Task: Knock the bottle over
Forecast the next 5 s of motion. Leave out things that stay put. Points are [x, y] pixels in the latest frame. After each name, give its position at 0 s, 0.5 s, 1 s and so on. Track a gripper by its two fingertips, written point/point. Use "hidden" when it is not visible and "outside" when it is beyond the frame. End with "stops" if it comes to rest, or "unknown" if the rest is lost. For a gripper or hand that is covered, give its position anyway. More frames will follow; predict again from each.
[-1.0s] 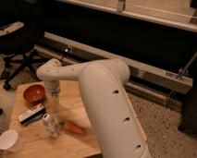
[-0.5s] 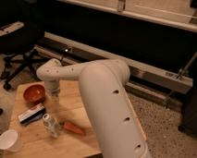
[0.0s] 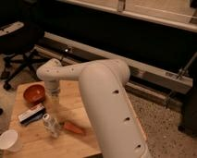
robot's right gripper: [54, 108]/[50, 96] [54, 108]/[50, 96] [54, 108]/[50, 96] [54, 108]/[50, 96] [50, 106]/[45, 93] [44, 109]/[39, 95] [37, 120]/[32, 104] [30, 127]/[25, 110] [29, 134]/[24, 117] [37, 132]/[32, 114] [56, 122]/[48, 105]

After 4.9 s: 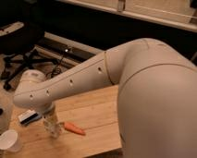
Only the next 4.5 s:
small white bottle: [52, 126] [52, 126] [52, 126] [52, 126] [52, 126] [52, 126] [52, 126] [56, 120] [63, 115] [70, 110]
orange carrot: [73, 128] [73, 128] [73, 128] [73, 128] [73, 128] [73, 128] [73, 128] [73, 128] [58, 125] [44, 121]
robot's right gripper: [53, 125]/[46, 108] [59, 105]/[53, 90] [48, 104]/[43, 89] [33, 119]/[27, 103] [30, 131]/[27, 120] [31, 136]/[31, 134] [36, 133]/[36, 131] [47, 118]/[46, 117] [51, 103]/[50, 100] [51, 102]/[51, 99]

